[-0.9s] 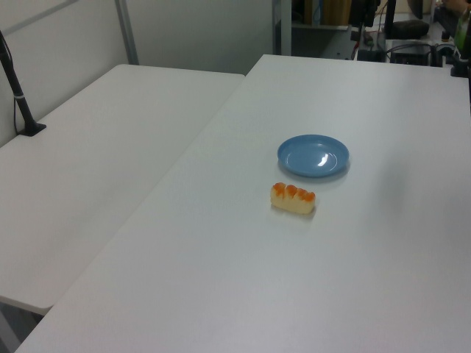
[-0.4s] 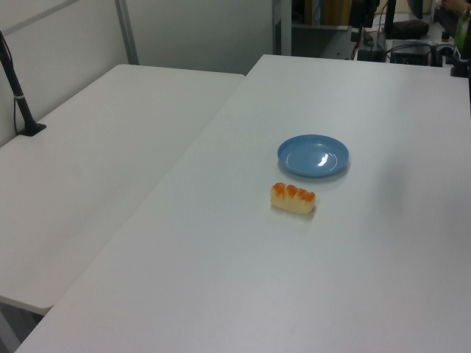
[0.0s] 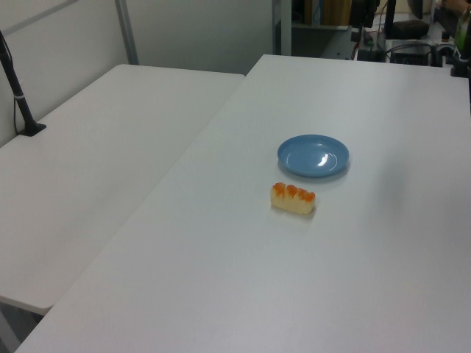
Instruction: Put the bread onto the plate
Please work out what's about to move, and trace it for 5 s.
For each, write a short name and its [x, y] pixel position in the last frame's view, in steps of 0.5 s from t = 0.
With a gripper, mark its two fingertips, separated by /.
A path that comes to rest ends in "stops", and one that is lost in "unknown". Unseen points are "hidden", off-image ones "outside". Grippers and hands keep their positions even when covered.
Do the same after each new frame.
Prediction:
bread roll: [293, 199] [293, 199] [293, 199] [293, 199] [293, 199] [293, 199] [294, 198] [293, 168] [307, 132] [308, 144] [309, 152]
gripper: [367, 29]/[355, 42] [363, 26]/[353, 40] [358, 34]/[354, 49] [329, 86]/[330, 103] [316, 145]/[312, 164] [304, 173]/[296, 193] [298, 186]/[288, 207] [294, 170]/[287, 183] [308, 130]/[302, 142] [309, 142]/[304, 154] [311, 141]/[303, 159]

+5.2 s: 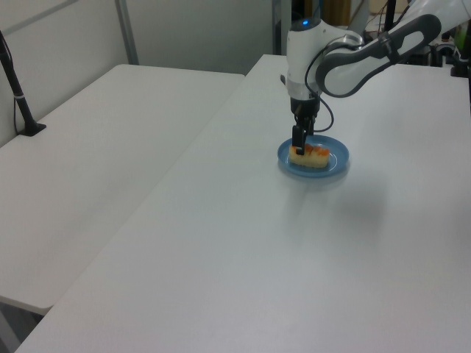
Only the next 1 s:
gripper: [310, 136]/[301, 154] [325, 74]/[311, 88] [359, 29]/[342, 39]

